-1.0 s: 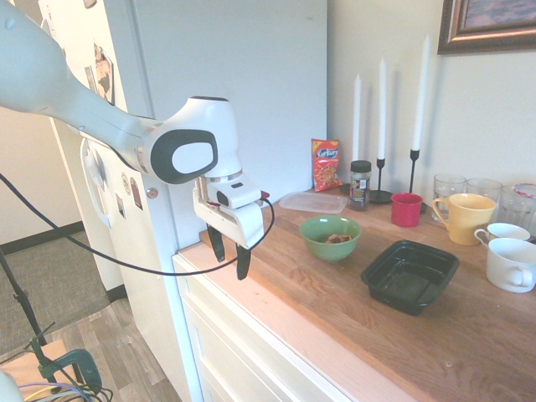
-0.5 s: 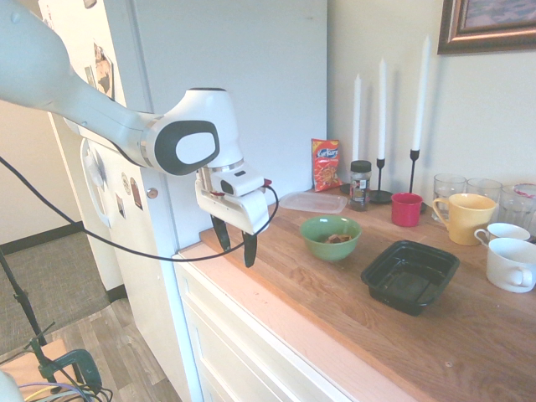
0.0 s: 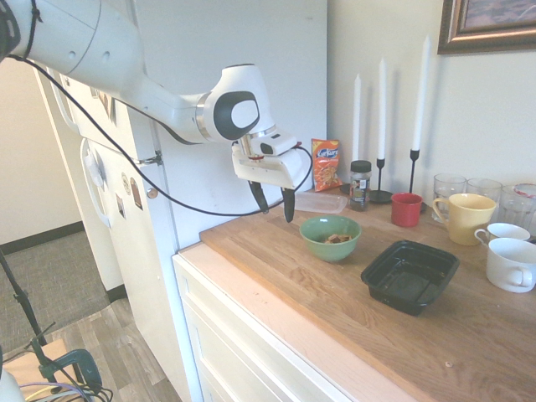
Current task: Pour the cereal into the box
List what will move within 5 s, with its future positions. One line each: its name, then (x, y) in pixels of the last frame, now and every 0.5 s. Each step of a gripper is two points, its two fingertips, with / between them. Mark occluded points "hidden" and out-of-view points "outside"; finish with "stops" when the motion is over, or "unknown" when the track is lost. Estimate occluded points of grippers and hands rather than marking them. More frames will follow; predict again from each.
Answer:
green bowl: (330, 238) (330, 238) (330, 238) (329, 238) (332, 237) (336, 235) (347, 224) (358, 207) (359, 208) (358, 216) (361, 221)
brown cereal pieces: (335, 242) (335, 242) (335, 242) (334, 242) (336, 242) (338, 241) (348, 232) (359, 218) (359, 220) (358, 228) (363, 239)
gripper: (290, 218)/(268, 212) (312, 222)/(291, 217) (317, 238)/(296, 232) (318, 244)/(301, 238) (316, 242)/(308, 239) (314, 238)/(311, 237) (324, 225)/(323, 225) (338, 198)/(337, 198) (334, 198)/(333, 197) (332, 199)/(331, 198) (344, 200)/(343, 198)

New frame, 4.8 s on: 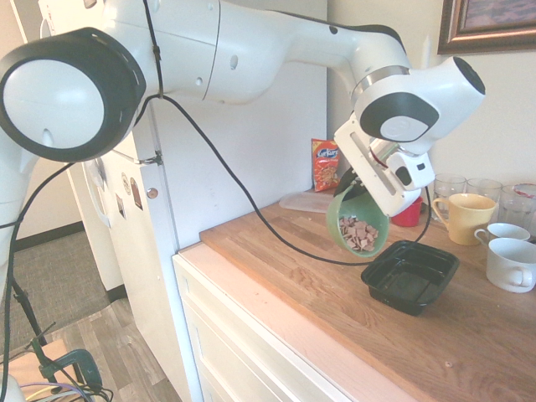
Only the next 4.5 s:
green bowl: (358, 221) (366, 221) (375, 222) (386, 222) (387, 223) (391, 222) (392, 221) (358, 219) (323, 227) (314, 233)
brown cereal pieces: (358, 234) (372, 246) (387, 258) (402, 282) (405, 287) stops
gripper: (337, 200)/(336, 198) (352, 200)/(351, 199) (363, 193)/(362, 191) (376, 194)/(376, 192) (378, 192)/(377, 190) (373, 192)/(372, 191) (363, 212)/(361, 211) (335, 217)/(334, 217) (301, 227)/(300, 227) (299, 233)/(298, 233)

